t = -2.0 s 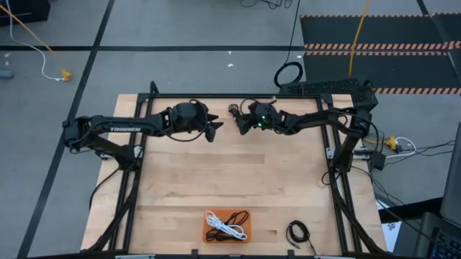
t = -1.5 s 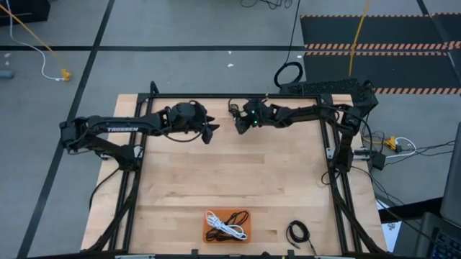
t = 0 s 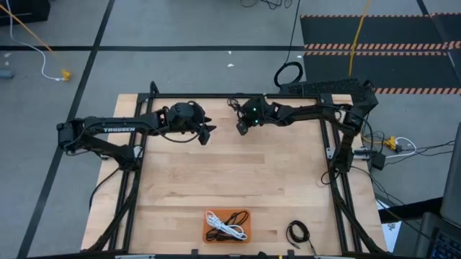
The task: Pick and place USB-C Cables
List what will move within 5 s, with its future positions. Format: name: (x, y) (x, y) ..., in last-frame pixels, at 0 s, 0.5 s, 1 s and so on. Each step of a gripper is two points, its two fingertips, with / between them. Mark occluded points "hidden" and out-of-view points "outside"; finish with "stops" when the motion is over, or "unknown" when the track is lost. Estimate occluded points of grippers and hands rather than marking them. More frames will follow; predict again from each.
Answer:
bundled black cable: (238, 112) (238, 121) (238, 129) (238, 137) (238, 140) (238, 142) (237, 142) (235, 139) (234, 138) (233, 139) (233, 142)
robot's left gripper: (210, 120)/(215, 127) (215, 133)/(218, 140) (216, 142)/(216, 151) (216, 141)/(217, 152) (218, 136)/(219, 148) (221, 132)/(223, 145) (225, 131)/(226, 145) (225, 130)/(227, 145) (228, 133)/(229, 146) (229, 140)/(229, 140) (229, 142)/(229, 143)
robot's right gripper: (237, 120)/(237, 120) (242, 127)/(242, 127) (243, 152)/(243, 152) (243, 153)/(243, 152) (242, 157)/(242, 156) (242, 155)/(242, 155) (242, 156)/(242, 156) (241, 155)/(241, 155) (234, 156)/(234, 155) (234, 156)/(234, 156) (234, 160)/(234, 155)

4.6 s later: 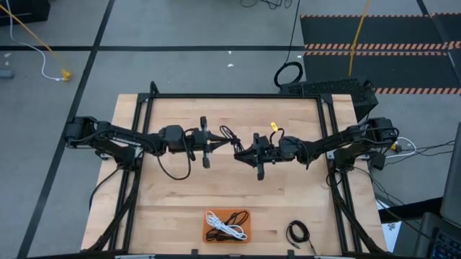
bundled black cable: (233, 140) (233, 143) (233, 147) (232, 165) (228, 200) (224, 219) (224, 225) (222, 225) (221, 225) (219, 225) (215, 221)
robot's left gripper: (229, 141)/(229, 141) (229, 143)/(229, 143) (228, 148)/(228, 149) (227, 158)/(227, 158) (218, 194)/(218, 195) (217, 210)/(216, 210) (214, 216)/(214, 218) (209, 225)/(208, 228) (210, 224)/(209, 231) (211, 222)/(207, 234) (209, 221)/(202, 234)
robot's right gripper: (234, 157)/(234, 156) (234, 160)/(234, 154) (241, 160)/(241, 153) (256, 156)/(257, 150) (258, 178)/(260, 173) (264, 205)/(265, 199) (276, 222)/(277, 217) (291, 235)/(293, 230) (303, 234)/(308, 231) (305, 228)/(310, 225) (300, 229)/(304, 225)

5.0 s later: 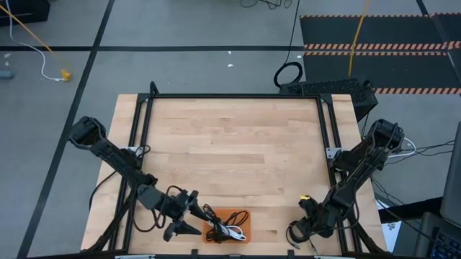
coiled black cable: (299, 234) (298, 235) (292, 235) (277, 220) (261, 193) (252, 183) (244, 176) (240, 170) (238, 166) (238, 162) (238, 161)
robot's left gripper: (209, 221)/(202, 234) (209, 221)/(202, 234) (209, 221)/(202, 234) (212, 215)/(206, 228) (219, 203)/(214, 215) (222, 196)/(218, 208) (224, 182)/(223, 197) (227, 170)/(227, 185) (230, 163)/(230, 179) (234, 161)/(233, 176) (234, 162)/(233, 177)
robot's right gripper: (300, 228)/(305, 225) (297, 231)/(300, 228) (295, 228)/(295, 228) (281, 215)/(281, 215) (267, 188)/(267, 188) (248, 175)/(248, 175) (246, 165)/(246, 165) (245, 162)/(245, 162) (245, 155)/(245, 155) stops

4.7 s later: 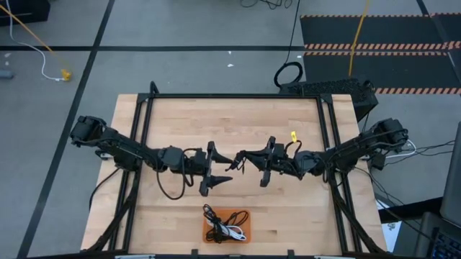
coiled black cable: (238, 161) (238, 162) (239, 165) (239, 172) (236, 188) (229, 206) (226, 218) (231, 219) (236, 218) stops
robot's left gripper: (234, 163)/(233, 178) (234, 164)/(233, 176) (233, 172)/(233, 173) (232, 179)/(232, 179) (230, 187)/(230, 187) (215, 219)/(215, 220) (217, 222)/(217, 223) (218, 224)/(217, 226) (220, 217)/(219, 223) (214, 216)/(212, 222) (195, 179)/(194, 186)
robot's right gripper: (244, 152)/(244, 152) (244, 152)/(244, 152) (243, 154)/(243, 154) (242, 162)/(243, 156) (255, 175)/(254, 165) (270, 164)/(269, 154) (277, 155)/(278, 146) (282, 153)/(285, 144) (287, 152)/(289, 143) stops

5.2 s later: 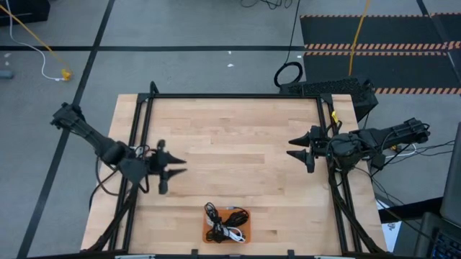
robot's left gripper: (187, 163)/(188, 169) (178, 153)/(180, 158) (183, 176)/(182, 181) (183, 177)/(181, 183) (183, 177)/(181, 183) (183, 177)/(181, 183) (183, 177)/(181, 182) (182, 169)/(180, 175) (182, 154)/(181, 159) stops
robot's right gripper: (286, 152)/(289, 143) (286, 152)/(289, 143) (287, 152)/(288, 143) (279, 158)/(280, 148) (281, 158)/(281, 148) (281, 158)/(281, 148) (281, 158)/(282, 148) (287, 153)/(286, 144) stops

